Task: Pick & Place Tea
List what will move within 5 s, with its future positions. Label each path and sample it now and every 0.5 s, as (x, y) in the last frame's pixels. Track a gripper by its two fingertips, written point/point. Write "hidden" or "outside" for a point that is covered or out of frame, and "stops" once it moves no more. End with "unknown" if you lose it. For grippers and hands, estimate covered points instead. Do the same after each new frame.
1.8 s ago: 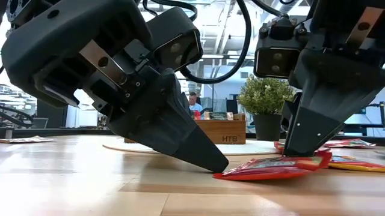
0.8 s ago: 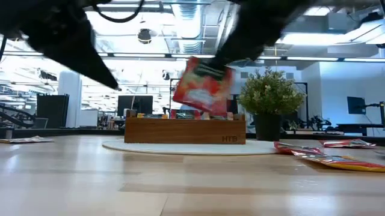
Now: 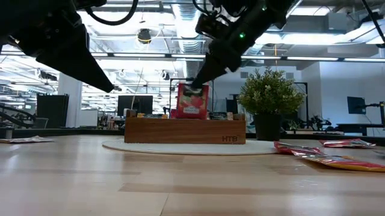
red strawberry tea packet: (192, 102) (183, 111) (183, 106) (188, 107) (186, 119) stops
yellow mango tea packet: (344, 163) (344, 163) (344, 163) (344, 163) (344, 163) (344, 163) (344, 163) (344, 163) (339, 159) (325, 149) (289, 135)
robot's left gripper: (112, 89)/(112, 89) (113, 88)/(113, 88) (114, 88)/(114, 88) (114, 87)/(114, 87) (115, 87)/(115, 87) (113, 88)/(113, 88) (113, 88)/(113, 88) (157, 55)/(157, 55) (168, 91)/(168, 91) (211, 65)/(212, 64) (258, 98)/(275, 84)
robot's right gripper: (193, 84)/(193, 84) (186, 99)/(186, 99) (189, 91)/(189, 91) (198, 97)/(198, 97) (189, 99)/(188, 98) (193, 89)/(194, 85) (355, 54)/(334, 55) (357, 124)/(341, 132) (341, 169)/(333, 166) (313, 125)/(313, 125) (288, 104)/(288, 104)

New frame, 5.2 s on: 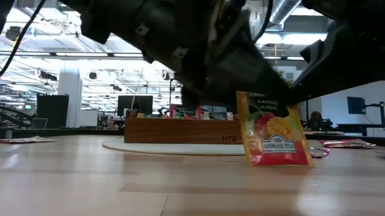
yellow mango tea packet: (274, 130) (218, 99) (162, 69) (162, 83) (161, 97) (156, 110) (152, 115) stops
robot's left gripper: (269, 108)/(287, 96) (261, 110)/(261, 110) (171, 63)/(171, 63) (166, 105)/(166, 105) (169, 91)/(169, 91) (163, 111)/(163, 111) (160, 109)/(162, 111) (166, 103)/(167, 105) (171, 77)/(173, 80) (160, 91)/(160, 91) (158, 87)/(158, 87)
robot's right gripper: (287, 101)/(287, 101) (287, 97)/(285, 97) (277, 92)/(274, 91) (275, 93)/(272, 91) (276, 93)/(273, 92) (279, 92)/(275, 91) (275, 93)/(272, 92) (267, 95)/(265, 94) stops

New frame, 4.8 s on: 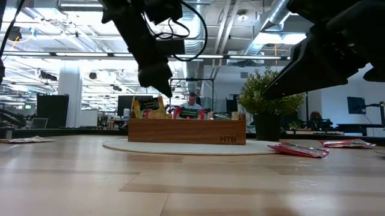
yellow mango tea packet: (150, 115) (150, 115) (151, 117) (152, 118) (152, 121) (152, 125) stops
robot's left gripper: (171, 95)/(171, 95) (148, 103)/(148, 103) (171, 85)/(171, 85) (155, 105)/(155, 105) (159, 89)/(159, 89) (156, 67)/(156, 67) (163, 55)/(163, 55) (158, 55)/(158, 55) (166, 52)/(166, 52) (150, 35)/(150, 35) (115, 101)/(115, 101)
robot's right gripper: (266, 97)/(264, 95) (267, 98)/(266, 96) (264, 99)/(263, 97) (268, 99)/(266, 97) (262, 101)/(261, 99) (276, 98)/(273, 96) outside outside outside (352, 162)/(352, 162) (230, 98)/(230, 98)

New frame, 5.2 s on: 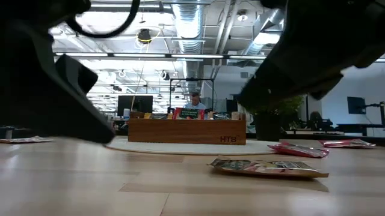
tan vanilla tea packet: (266, 167) (266, 167) (266, 167) (266, 167) (265, 167) (263, 167) (261, 165) (254, 162) (241, 164) (263, 147) (259, 123)
robot's left gripper: (111, 136)/(111, 136) (119, 150)/(119, 150) (118, 151)/(118, 151) (141, 150)/(141, 150) (172, 116)/(172, 116) (178, 112)/(178, 112) (197, 121)/(197, 121) (194, 143)/(194, 143) (173, 180)/(173, 180) (199, 188)/(199, 188) (153, 152)/(153, 152)
robot's right gripper: (237, 104)/(237, 104) (243, 121)/(226, 139) (245, 120)/(226, 136) (245, 135)/(231, 141) (246, 176)/(242, 172) (243, 126)/(243, 126) (291, 134)/(292, 149) (262, 119)/(269, 148) (268, 145)/(277, 168) (261, 149)/(267, 174) (231, 134)/(232, 136)

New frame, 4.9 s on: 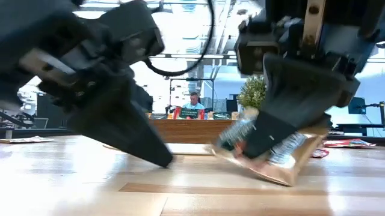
tan vanilla tea packet: (268, 146) (231, 42) (230, 1) (229, 2) (224, 13) (214, 44) (215, 49) (239, 66) (232, 79) (225, 92) (218, 105)
robot's left gripper: (166, 168)/(166, 168) (168, 88)/(166, 87) outside (204, 15)/(204, 2) (203, 4)/(203, 3) (193, 70)/(193, 70) (193, 74)/(193, 74) (170, 114)/(168, 115) (162, 124)/(159, 128) stops
robot's right gripper: (248, 155)/(248, 156) (207, 42)/(207, 43) outside outside outside outside/(228, 14) (214, 29)/(214, 32) (235, 58)/(235, 58) (220, 98)/(220, 98) (220, 90)/(220, 90) (215, 99)/(215, 99)

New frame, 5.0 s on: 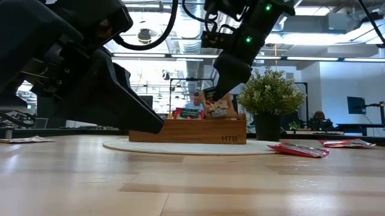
tan vanilla tea packet: (218, 105) (219, 109) (221, 120) hidden hidden hidden hidden (222, 124) stops
red strawberry tea packet: (299, 150) (299, 150) (299, 150) (299, 150) (299, 150) (301, 150) (305, 148) (280, 135) (252, 140) (225, 144) (212, 146)
robot's left gripper: (162, 124)/(160, 127) (162, 124)/(160, 127) (162, 124)/(160, 128) (172, 111)/(169, 108) (259, 115)/(260, 115) (280, 153)/(280, 153) (278, 155)/(278, 155) (184, 109)/(184, 109) (85, 95)/(85, 95) (84, 132)/(84, 132) (165, 137)/(165, 137)
robot's right gripper: (215, 99)/(215, 99) (216, 105)/(217, 104) (224, 82)/(225, 77) (328, 120)/(325, 117) (310, 145)/(315, 152) (306, 142)/(310, 157) (322, 149)/(322, 152) (286, 104)/(286, 104) (196, 54)/(196, 54) (198, 76)/(198, 76) (219, 134)/(229, 137)

